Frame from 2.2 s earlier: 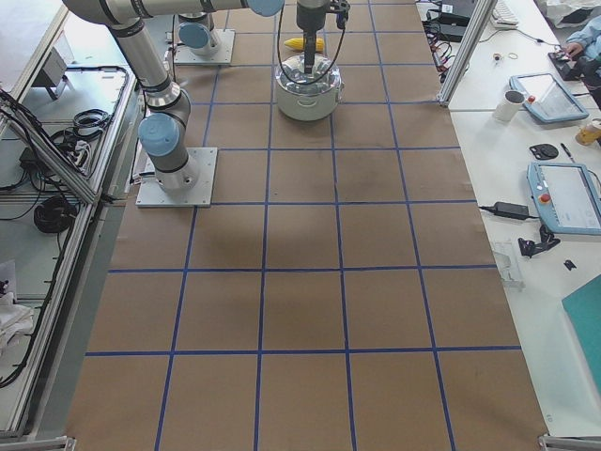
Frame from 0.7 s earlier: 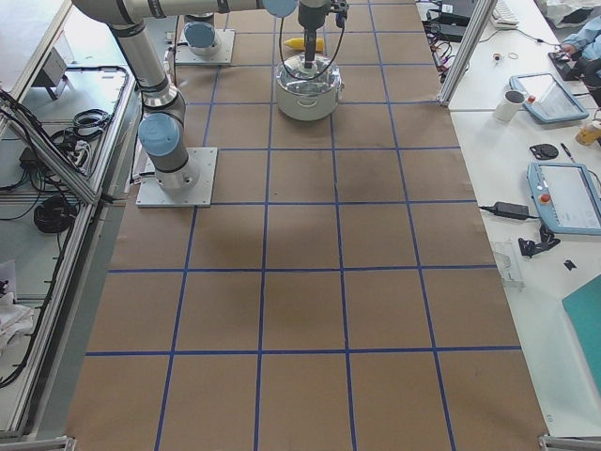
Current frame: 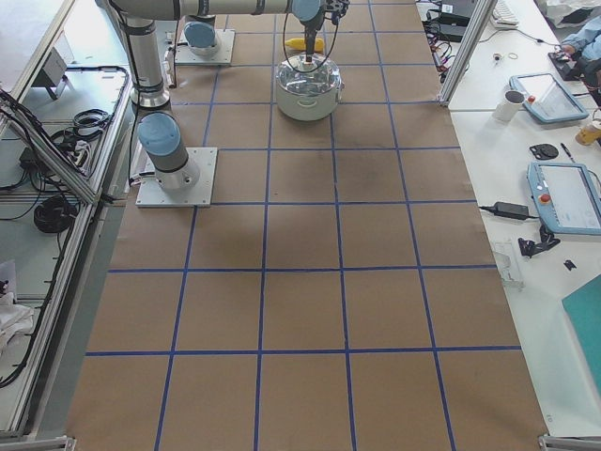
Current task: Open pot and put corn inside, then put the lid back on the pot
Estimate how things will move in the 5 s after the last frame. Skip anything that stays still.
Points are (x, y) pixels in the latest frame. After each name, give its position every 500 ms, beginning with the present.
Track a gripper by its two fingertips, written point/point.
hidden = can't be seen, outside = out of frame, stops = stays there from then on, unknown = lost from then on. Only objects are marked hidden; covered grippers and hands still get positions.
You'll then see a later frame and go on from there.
glass pot lid: (308, 74) (308, 74) (308, 74) (308, 74) (307, 73) (307, 67) (308, 59) (309, 56) (311, 66) (313, 75) (313, 77)
yellow corn cob: (304, 44) (304, 44) (304, 44) (308, 37) (318, 16) (324, 6) (328, 3) (329, 5) (320, 21) (311, 37) (309, 48)
robot's left gripper: (312, 24)/(312, 35) (303, 34)/(302, 45) (302, 39)/(301, 50) (304, 42)/(305, 48) (310, 24)/(311, 30) outside/(325, 5) outside (328, 6)/(329, 11) (320, 20)/(320, 26) (309, 43)/(309, 48) (309, 56)/(310, 61)
robot's right gripper: (309, 47)/(309, 62) (313, 59)/(312, 73) (312, 60)/(311, 74) (311, 60)/(310, 73) (309, 61)/(308, 70) (308, 61)/(307, 69) (309, 47)/(308, 55) (309, 44)/(308, 53) (316, 60)/(316, 70) stops

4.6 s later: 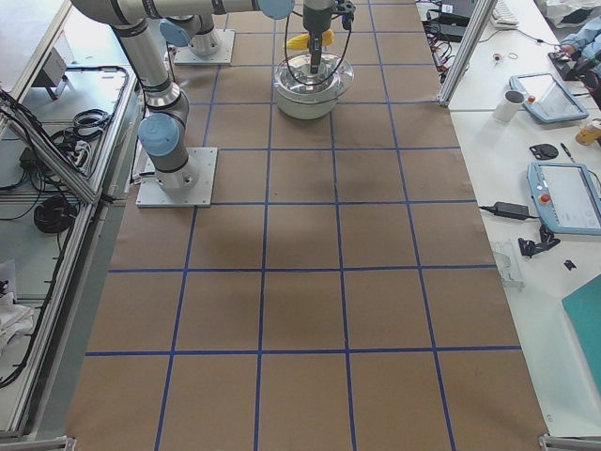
glass pot lid: (314, 77) (313, 77) (313, 77) (313, 77) (313, 77) (312, 75) (311, 65) (309, 62) (308, 66) (306, 71) (306, 71)
yellow corn cob: (310, 39) (309, 50) (308, 61) (308, 71) (308, 79) (308, 86) stops
robot's left gripper: (309, 46)/(309, 51) (309, 58)/(310, 63) (310, 66)/(310, 71) (312, 61)/(313, 72) (317, 48)/(315, 62) (336, 10)/(336, 22) outside outside outside stops
robot's right gripper: (314, 63)/(314, 73) (314, 63)/(314, 73) (313, 63)/(314, 73) (313, 63)/(314, 73) (313, 64)/(313, 73) (312, 63)/(312, 73) (309, 51)/(310, 60) (310, 51)/(310, 59) (308, 54)/(308, 63) (307, 57)/(307, 65) (306, 60)/(306, 68)

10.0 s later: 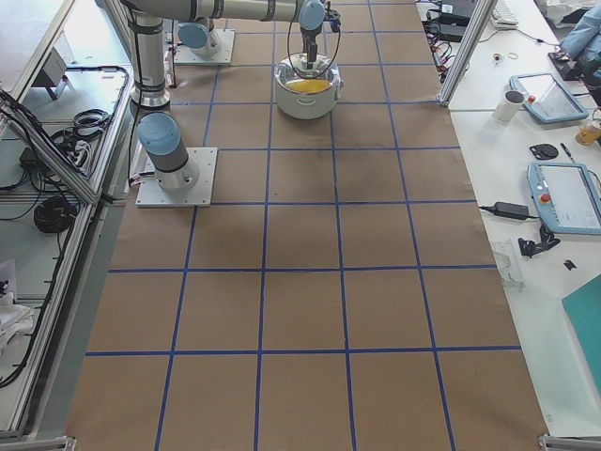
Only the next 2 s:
robot's right gripper: (306, 55)/(310, 69) (305, 38)/(308, 54) (320, 35)/(321, 52) (325, 51)/(326, 69) (323, 52)/(324, 71)

